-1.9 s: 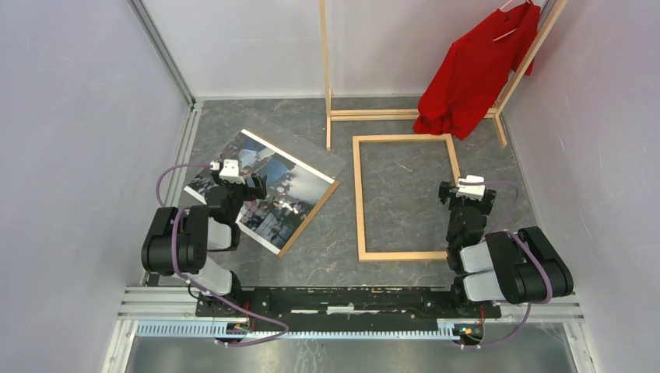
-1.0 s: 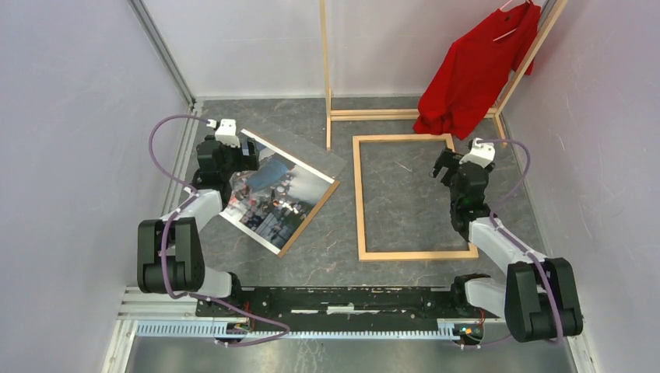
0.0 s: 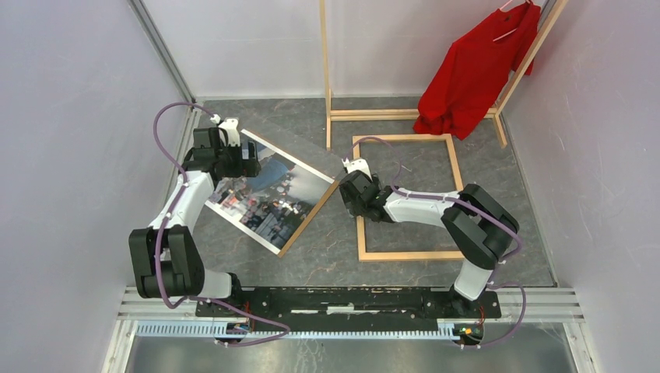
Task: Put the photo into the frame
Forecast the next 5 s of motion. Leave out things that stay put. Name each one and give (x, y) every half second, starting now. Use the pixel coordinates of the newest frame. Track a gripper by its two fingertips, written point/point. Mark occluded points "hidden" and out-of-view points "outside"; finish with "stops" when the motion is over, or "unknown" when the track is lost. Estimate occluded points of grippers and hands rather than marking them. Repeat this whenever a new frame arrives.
wooden picture frame: (409, 196) (408, 195) (385, 190) (362, 185) (352, 179) (354, 174) (361, 169) (380, 166) (379, 177) (380, 194) (381, 201)
clear plastic pane: (273, 172) (273, 172) (273, 172) (273, 172) (273, 172) (273, 172) (273, 172) (273, 172) (264, 175) (259, 176) (256, 177)
robot's left gripper: (233, 167)/(259, 167) (235, 166)/(260, 167) (241, 163)/(267, 168) (259, 157)/(284, 167) (287, 135)/(311, 147) (315, 120)/(338, 133) (325, 121)/(348, 134) (326, 122)/(350, 135) (305, 156)/(327, 171) (292, 176)/(312, 194) (305, 185)/(321, 206)
robot's right gripper: (355, 207)/(374, 200) (359, 207)/(363, 206) (347, 197)/(351, 197) (317, 179)/(320, 180) (324, 165)/(326, 167) (332, 156)/(343, 161) (347, 147)/(365, 145) (388, 136)/(395, 135) (418, 164)/(426, 164) (431, 200)/(438, 200) (432, 212)/(439, 212)

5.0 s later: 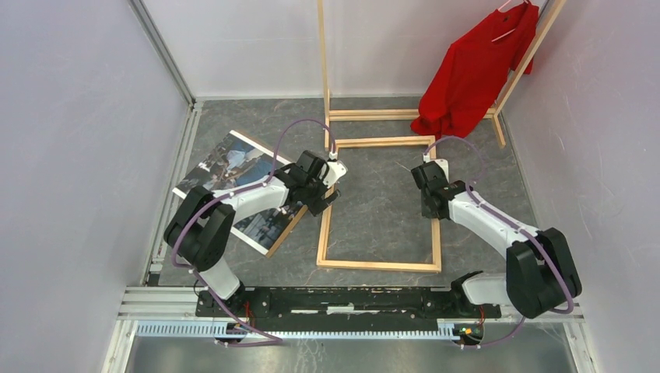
printed photo: (250, 191) (250, 191) (251, 191) (256, 194) (253, 193) (250, 193) (250, 198) (255, 201) (259, 200) (263, 200) (267, 200)
brown backing board: (252, 193) (252, 193) (253, 193) (258, 196) (255, 195) (252, 196) (253, 200) (258, 203) (262, 203) (265, 203) (268, 203)
clear plastic pane: (256, 177) (256, 177) (256, 178) (258, 182) (255, 183) (252, 184) (250, 189) (253, 192) (257, 192) (260, 192) (264, 194)
robot's left gripper: (305, 185)/(322, 206) (307, 188)/(323, 209) (318, 198)/(331, 220) (266, 146)/(289, 162) (168, 199)/(197, 208) (161, 211)/(189, 219) (170, 199)/(196, 209) (182, 189)/(207, 201) (167, 180)/(195, 187) (180, 194)/(205, 197) (187, 183)/(212, 188)
robot's right gripper: (432, 213)/(438, 213) (425, 216)/(446, 215) (414, 196)/(436, 197) (347, 172)/(368, 166) (307, 177)/(324, 168) (305, 191)/(320, 183) (310, 220)/(323, 211) (311, 243)/(327, 230) (299, 193)/(318, 184) (298, 183)/(319, 174) (287, 175)/(307, 169)

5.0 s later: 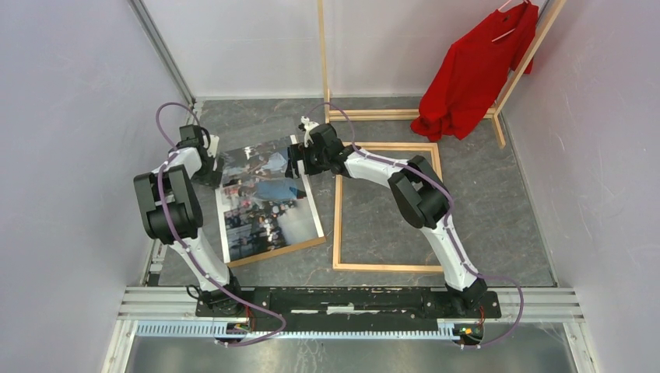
clear plastic pane: (264, 194) (264, 195) (263, 197) (263, 197) (264, 197) (286, 199) (346, 204) (388, 208) stops
robot's left gripper: (188, 183)/(213, 187) (190, 180)/(214, 186) (189, 180)/(213, 185) (188, 180)/(213, 185) (190, 180)/(214, 186) (191, 181)/(216, 187) (193, 155)/(221, 163) (271, 159)/(292, 175) (311, 166)/(330, 183) (324, 170)/(341, 181) (330, 168)/(339, 174)
robot's right gripper: (287, 176)/(308, 170) (294, 182)/(310, 178) (288, 192)/(303, 186) (286, 199)/(300, 196) (283, 194)/(293, 198) (287, 195)/(289, 196) (319, 195)/(319, 195) (409, 207)/(409, 207) (421, 206)/(421, 206) (420, 206)/(420, 206) (412, 217)/(412, 217)

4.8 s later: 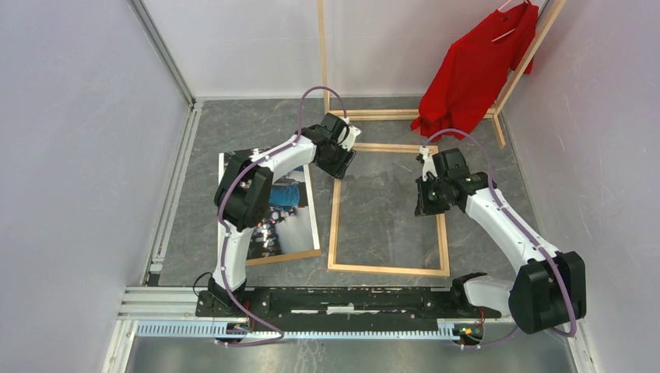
wooden picture frame: (389, 208) (384, 209) (381, 210) (381, 210) (381, 210) (378, 211) stops
clear plastic pane: (389, 208) (384, 209) (381, 210) (381, 210) (381, 210) (378, 211) stops
robot's left gripper: (330, 170)/(341, 177) (326, 165)/(339, 173) (304, 154)/(323, 165) (293, 174)/(311, 186) (299, 175)/(317, 188) (300, 176)/(317, 189) (299, 177)/(316, 190) (298, 175)/(316, 188) (298, 175)/(316, 189) (299, 178)/(316, 192) (304, 181)/(321, 195)
robot's right gripper: (415, 213)/(415, 213) (408, 218)/(408, 218) (401, 214)/(401, 214) (415, 215)/(415, 215) (421, 217)/(421, 217) (415, 218)/(415, 218) (406, 218)/(424, 218) (405, 221)/(430, 221) (407, 218)/(433, 218) (404, 218)/(427, 219) (401, 220)/(422, 222)

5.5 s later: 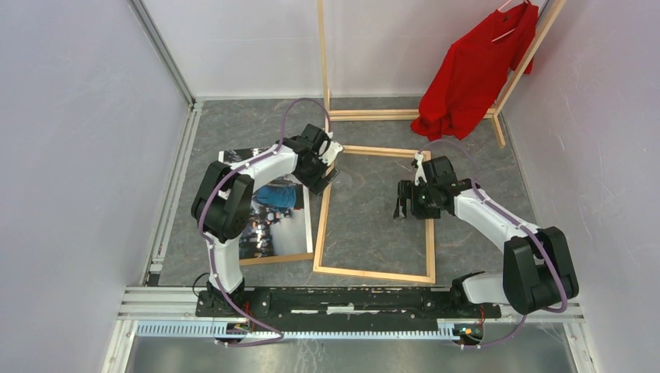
robot's left gripper: (304, 179)/(320, 193) (263, 156)/(285, 167) (184, 187)/(211, 190) (185, 194)/(211, 198) (190, 189)/(215, 193) (201, 188)/(225, 195) stops
robot's right gripper: (394, 217)/(415, 217) (346, 193)/(368, 188) (291, 204)/(311, 195) (291, 211)/(311, 205) (282, 214)/(302, 212) (283, 216)/(301, 214) (279, 217)/(296, 217) (279, 221)/(294, 225) (283, 226)/(297, 232) (286, 196)/(305, 199) (292, 184)/(312, 186)

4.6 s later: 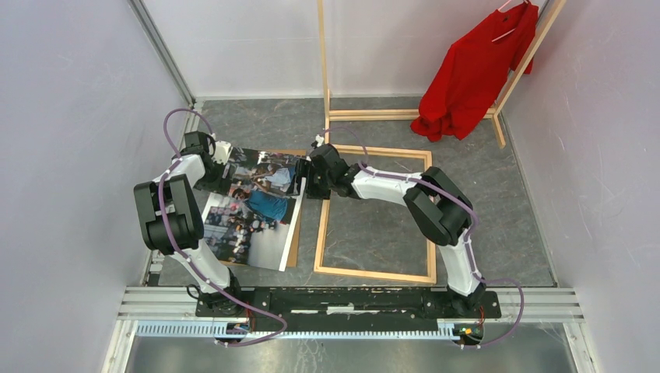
printed photo: (252, 208) (252, 208) (251, 208) (251, 208) (251, 206) (253, 203) (317, 169) (391, 171) (437, 169) (413, 154) (407, 126)
robot's left gripper: (202, 189)/(226, 195) (203, 189)/(226, 195) (203, 189)/(226, 195) (203, 189)/(226, 195) (203, 189)/(226, 195) (199, 189)/(224, 195) (182, 165)/(210, 170) (182, 166)/(211, 169) (187, 168)/(215, 170) stops
robot's right gripper: (288, 193)/(308, 196) (292, 183)/(312, 185) (289, 178)/(308, 182) (289, 178)/(305, 182) (281, 172)/(294, 176) (290, 178)/(290, 178) (358, 146)/(358, 146) (431, 125)/(431, 125) (431, 143)/(431, 143) (397, 136)/(397, 136) (448, 104)/(448, 104)

